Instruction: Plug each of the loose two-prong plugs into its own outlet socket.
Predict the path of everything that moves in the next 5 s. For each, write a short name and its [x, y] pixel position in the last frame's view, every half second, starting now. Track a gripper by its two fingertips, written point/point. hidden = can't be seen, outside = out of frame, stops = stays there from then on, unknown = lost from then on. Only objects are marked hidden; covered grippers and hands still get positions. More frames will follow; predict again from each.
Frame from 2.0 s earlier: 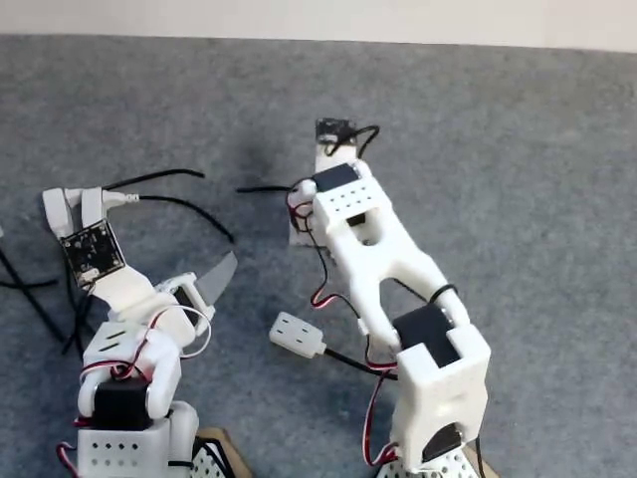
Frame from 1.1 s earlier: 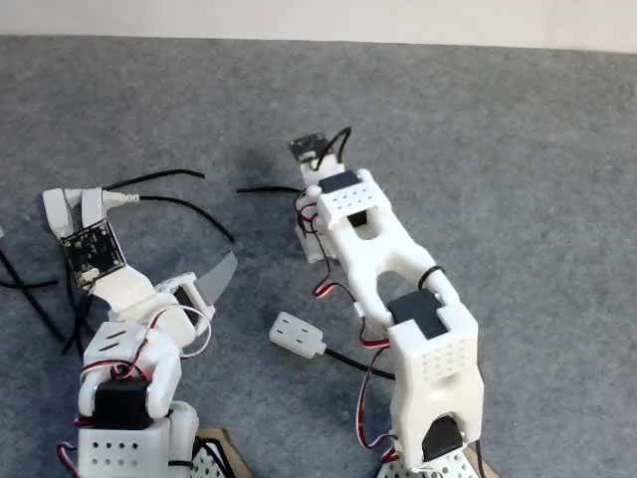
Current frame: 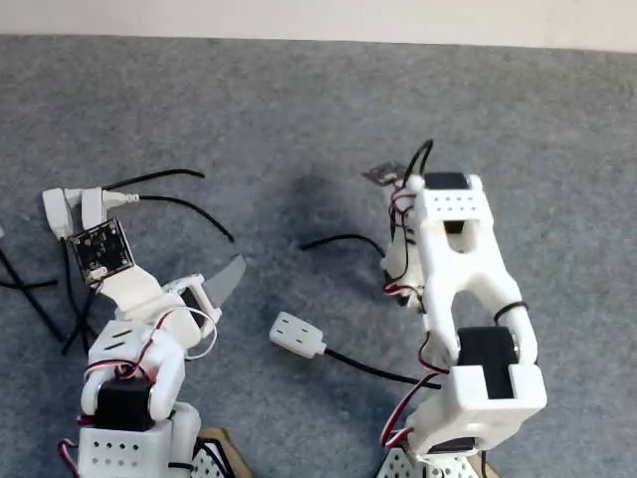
white two-prong plug with black cord: [394, 271] [398, 284] [398, 284] [399, 285] [400, 292] [401, 297] [401, 297] [405, 276] [384, 237] [288, 211] [302, 230]
left gripper: [241, 255]/[245, 263] [241, 255]/[245, 263] [241, 255]/[245, 263] [241, 255]/[245, 263] [241, 255]/[245, 263] [241, 255]/[245, 263] [241, 255]/[245, 263] [240, 253]/[244, 261] [248, 253]/[252, 262] [285, 269]/[286, 279] [288, 279]/[289, 288]
right gripper: [390, 285]/[405, 276] [393, 293]/[415, 278] [394, 296]/[418, 278] [393, 294]/[416, 277] [394, 294]/[413, 282] [394, 301]/[410, 291] [394, 301]/[409, 291] [399, 281]/[414, 272] [377, 242]/[392, 235] [280, 214]/[294, 208] [292, 225]/[305, 220]

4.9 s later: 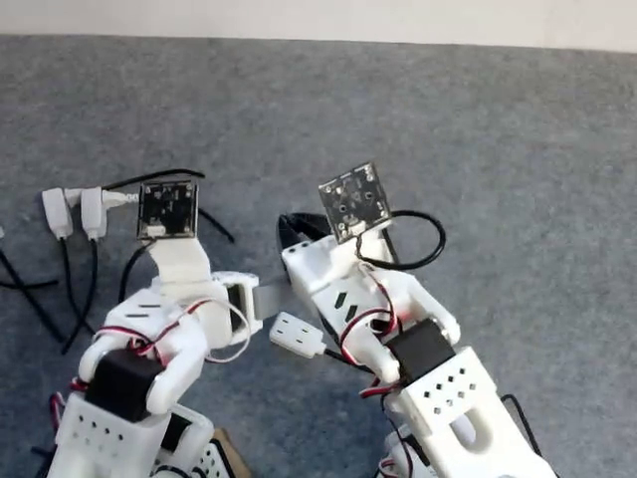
white two-prong plug with black cord: [293, 225] [341, 248] [352, 252] [348, 248] [352, 245] [358, 241] [358, 240] [355, 243] [358, 241] [362, 244] [362, 255]
left gripper: [297, 283]/[298, 292] [254, 261]/[256, 270] [240, 256]/[243, 265] [242, 258]/[245, 267] [243, 258]/[246, 267] [244, 258]/[249, 265] [244, 258]/[250, 264] [244, 258]/[249, 265] [244, 258]/[248, 265] stops
right gripper: [281, 219]/[294, 214] [335, 249]/[349, 242] [346, 251]/[359, 254] [340, 243]/[352, 254] [344, 241]/[356, 251] [350, 236]/[362, 247] [350, 235]/[362, 246] [347, 238]/[359, 249] [349, 236]/[362, 246] [355, 245]/[369, 247] [347, 260]/[362, 253]

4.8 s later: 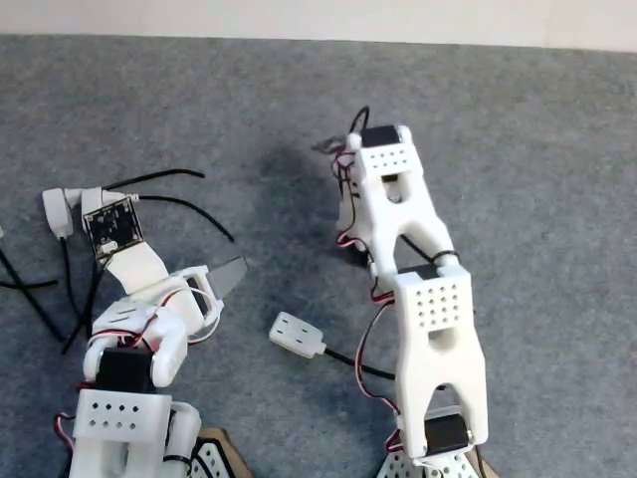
white two-prong plug with black cord: [362, 255] hidden hidden hidden hidden hidden hidden hidden [304, 321] [296, 326] [290, 331]
left gripper: [244, 258]/[247, 266] [236, 256]/[239, 264] [233, 256]/[236, 264] [239, 258]/[242, 266] [245, 260]/[248, 268] [258, 270]/[260, 278] [266, 279]/[267, 288] [266, 279]/[267, 288] [263, 275]/[265, 284] stops
right gripper: [356, 261]/[371, 255] [333, 258]/[347, 250] [314, 264]/[327, 255] [301, 285]/[314, 275] [289, 306]/[300, 296] [282, 302]/[293, 291] [280, 297]/[291, 286] [291, 308]/[302, 297] [298, 320]/[310, 311] [292, 325]/[304, 315] [286, 329]/[298, 319]

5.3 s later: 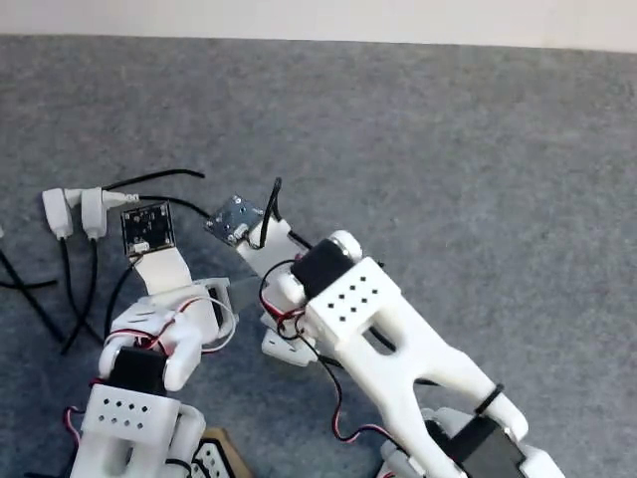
white two-prong plug with black cord: [289, 331] [289, 333] [285, 337] [284, 339] [291, 332] [310, 315] [323, 303] [327, 300] hidden hidden hidden
white outlet socket with black cord: [291, 347] [291, 347] [287, 350] [286, 351] [289, 346] [299, 334] [306, 326] [310, 322] [310, 324] [314, 324] [272, 272]
left gripper: [263, 275]/[265, 284] [263, 275]/[265, 284] [263, 275]/[265, 284] [263, 275]/[265, 284] [259, 279]/[260, 288] [250, 289]/[248, 297] [264, 300]/[258, 303] [305, 310]/[293, 308] [315, 310]/[295, 326] [321, 313]/[303, 335] [278, 265]/[262, 277]
right gripper: [285, 329]/[297, 319] [286, 333]/[298, 323] [281, 337]/[293, 327] [280, 339]/[292, 328] [300, 320]/[316, 309] [354, 274]/[380, 263] [401, 264]/[429, 254] [429, 298]/[448, 293] [422, 301]/[440, 297] [416, 305]/[433, 300] [411, 309]/[427, 304]

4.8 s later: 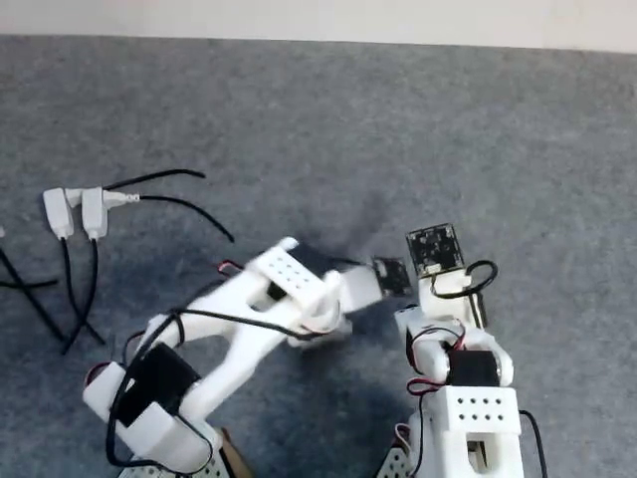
white two-prong plug with black cord: hidden [179, 174] [95, 199] [104, 199] stops
white outlet socket with black cord: [326, 324] [189, 194] [123, 204] [126, 218] stops
left gripper: [330, 313]/[317, 333] [199, 193]/[179, 193] [133, 207]/[110, 199] [129, 204]/[96, 201] [154, 199]/[137, 205] [158, 242]/[144, 247] [162, 285]/[151, 289] [165, 329]/[157, 332] stops
right gripper: [411, 309]/[427, 304] [411, 309]/[427, 304] [411, 309]/[427, 304] [412, 309]/[428, 304] [444, 293]/[459, 291] [453, 310]/[467, 309] [462, 327]/[475, 327] [472, 344]/[484, 345] stops

